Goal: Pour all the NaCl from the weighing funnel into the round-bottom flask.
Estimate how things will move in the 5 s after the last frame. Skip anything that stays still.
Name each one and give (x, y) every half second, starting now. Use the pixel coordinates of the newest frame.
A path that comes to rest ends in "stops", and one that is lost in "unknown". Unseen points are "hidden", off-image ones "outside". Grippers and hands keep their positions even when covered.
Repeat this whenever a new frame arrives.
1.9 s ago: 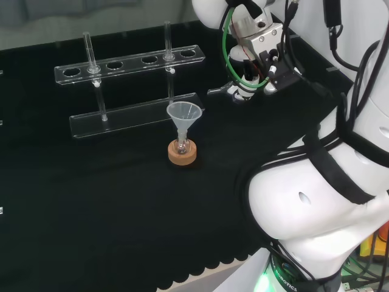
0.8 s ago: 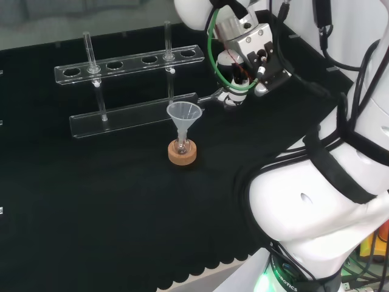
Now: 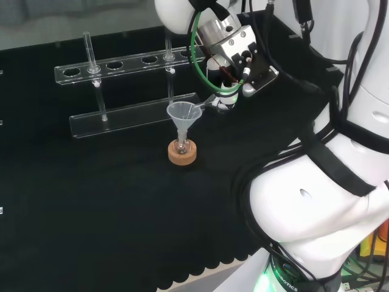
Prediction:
glass weighing funnel: (214, 101) (211, 101) (209, 99) (208, 99) (207, 100) (206, 101) (205, 102) stops
robot's hand: (224, 102) (223, 101) (221, 99) (222, 97) (221, 99) (219, 98) (218, 98) stops

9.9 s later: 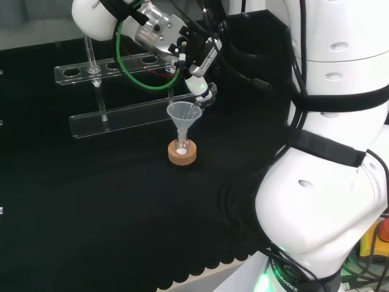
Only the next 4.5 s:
glass weighing funnel: (200, 102) (199, 102) (199, 102) (198, 102) (198, 102) (199, 102) (198, 101) (200, 100) (205, 100) (207, 96)
robot's hand: (211, 93) (210, 93) (209, 92) (207, 92) (208, 92) (209, 91) (207, 91) (210, 91) (215, 91) (219, 89)

